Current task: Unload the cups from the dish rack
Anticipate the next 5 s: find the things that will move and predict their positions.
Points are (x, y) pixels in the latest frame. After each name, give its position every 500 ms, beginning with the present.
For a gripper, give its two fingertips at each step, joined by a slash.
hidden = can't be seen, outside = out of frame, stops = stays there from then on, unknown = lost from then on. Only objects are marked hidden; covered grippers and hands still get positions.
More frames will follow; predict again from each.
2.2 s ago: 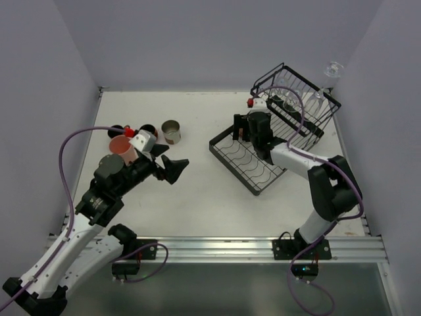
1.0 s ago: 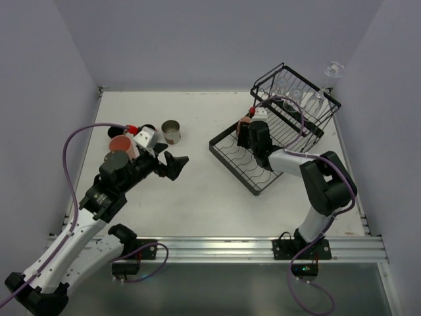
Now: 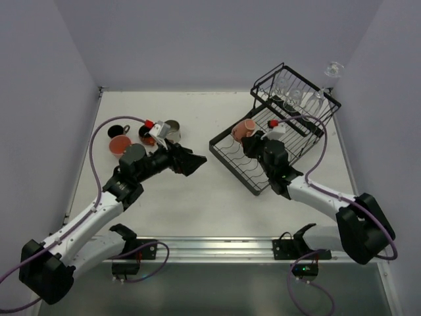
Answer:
pink mug with white inside: (243, 130) (228, 137) (222, 138) (197, 145) (163, 158) (152, 158) (151, 156) (151, 156) (151, 156) hidden (151, 156)
robot's left gripper: (192, 151)/(205, 158) (206, 150)/(214, 154) (213, 141)/(215, 142) (197, 144)/(197, 144) (165, 163)/(166, 163) (159, 159)/(159, 159) (150, 155)/(165, 157) (148, 125)/(172, 128) (164, 136)/(183, 145) (172, 146)/(189, 161) (178, 150)/(195, 167)
robot's right gripper: (243, 138)/(246, 138) (231, 145)/(232, 145) (223, 148)/(224, 148) (218, 154)/(225, 156) (225, 162)/(235, 161) (226, 164)/(238, 163) (225, 165)/(238, 164) (225, 159)/(239, 156) (263, 115)/(285, 114) (313, 90)/(343, 101) (324, 69)/(354, 80)

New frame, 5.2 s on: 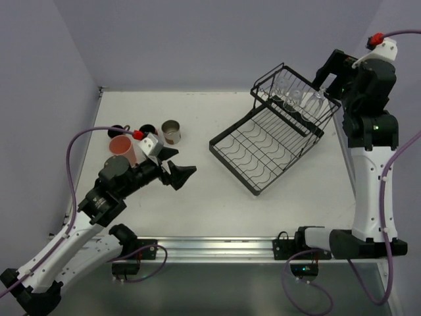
robot's left gripper: (178, 151)/(195, 167) (178, 151)/(196, 166) (178, 151)/(196, 166) (178, 151)/(196, 166) (178, 151)/(196, 166) (178, 151)/(196, 166) (178, 151)/(196, 166) (177, 150)/(195, 165) (178, 150)/(196, 165) (179, 151)/(197, 166) (189, 149)/(205, 163)
robot's right gripper: (320, 71)/(349, 81) (317, 75)/(345, 85) (314, 77)/(341, 86) (317, 67)/(345, 75) (319, 62)/(347, 69) (319, 62)/(346, 68) (323, 62)/(346, 68) (324, 63)/(345, 68) (324, 63)/(345, 69) (327, 59)/(348, 65) (332, 52)/(353, 58)

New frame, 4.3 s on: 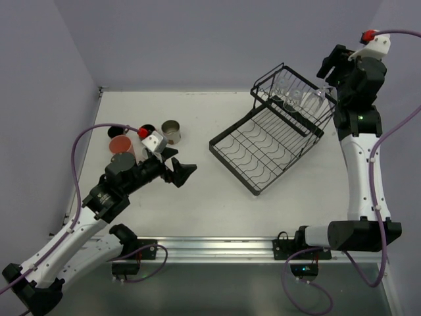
clear champagne flute: (322, 93) (322, 91) (321, 87) (311, 85) (295, 97) (287, 106) (285, 106) (284, 105) (283, 107) (283, 110) (278, 112)
robot's left gripper: (178, 150)/(196, 165) (185, 152)/(201, 167) (200, 143)/(213, 156) (219, 130)/(228, 140) (247, 116)/(251, 124) (260, 117)/(262, 126) (255, 117)/(257, 124) (259, 125)/(260, 129) (263, 126)/(263, 126) (263, 126)/(263, 126) (257, 127)/(257, 127)
robot's right gripper: (327, 59)/(348, 65) (329, 56)/(351, 62) (333, 48)/(355, 54) (329, 41)/(350, 47) (313, 57)/(330, 62) (306, 67)/(321, 71) (308, 65)/(323, 69) (309, 62)/(324, 66) (306, 66)/(320, 71) (305, 71)/(318, 75) (309, 79)/(320, 83)

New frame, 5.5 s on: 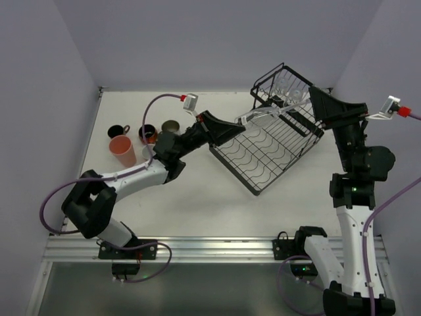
clear champagne flute: (272, 113) (248, 114) (231, 103) (189, 113) (180, 137) (175, 139) stops
robot's left gripper: (245, 126)/(245, 127) (227, 120)/(227, 120) (207, 101)/(207, 101) (189, 102)/(190, 102) (186, 126)/(186, 126) (183, 129)/(183, 129) (182, 131)/(183, 131) (171, 126)/(193, 131) (166, 102)/(191, 106) (149, 97)/(175, 105) (156, 145)/(175, 161)
robot's right gripper: (309, 87)/(315, 90) (285, 107)/(289, 109) (280, 113)/(288, 116) (280, 123)/(293, 124) (278, 127)/(292, 129) (278, 127)/(292, 129) (278, 128)/(292, 129) (277, 128)/(292, 130) (279, 123)/(294, 125) (295, 97)/(314, 101) (295, 97)/(314, 103)

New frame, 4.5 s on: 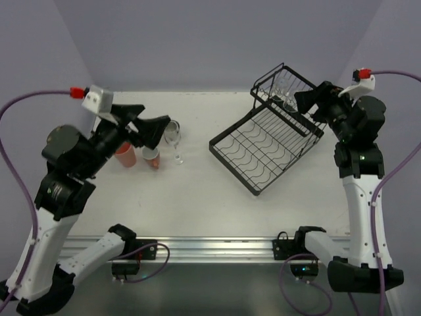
clear glass tumbler: (293, 101) (293, 101) (294, 99) (297, 96) (281, 113) (228, 163) (224, 165) (214, 165) (195, 184) hidden (184, 196)
robot's left gripper: (146, 104)/(170, 115) (156, 145)/(174, 161) (157, 144)/(176, 161) (160, 142)/(179, 159) (182, 144)/(191, 162) (206, 167)/(212, 178) (215, 166)/(219, 172) (213, 164)/(213, 164) (197, 189)/(197, 189) (190, 200)/(190, 200) (184, 195)/(192, 202)
robot's right gripper: (297, 93)/(316, 98) (294, 98)/(313, 103) (289, 91)/(309, 95) (293, 90)/(306, 92) (286, 95)/(297, 97) (232, 155)/(236, 154) (229, 156)/(231, 156) (224, 159)/(228, 158) (239, 145)/(256, 143) (247, 147)/(267, 146) (256, 139)/(277, 138)

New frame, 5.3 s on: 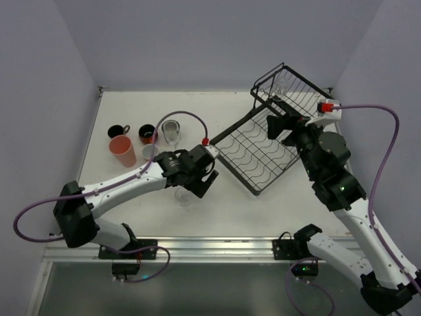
clear glass tumbler: (280, 90) (280, 90) (280, 90) (280, 90) (283, 82) (244, 132) (229, 150) (220, 147) (197, 151) hidden (182, 193)
robot's left gripper: (182, 176)/(201, 190) (168, 141)/(193, 153) (154, 145)/(180, 155) (159, 146)/(184, 156) (181, 143)/(203, 156) (214, 146)/(226, 160) (217, 150)/(227, 160) (227, 160)/(227, 160) (197, 166)/(197, 166) (184, 194)/(185, 194) (186, 196)/(187, 197)
robot's right gripper: (268, 115)/(293, 118) (273, 92)/(296, 96) (271, 82)/(293, 85) (277, 80)/(289, 82) (283, 66)/(296, 68) (250, 123)/(255, 121) (239, 142)/(240, 139) (234, 149)/(234, 145) (234, 158)/(242, 151) (235, 163)/(246, 157) (235, 163)/(246, 157)

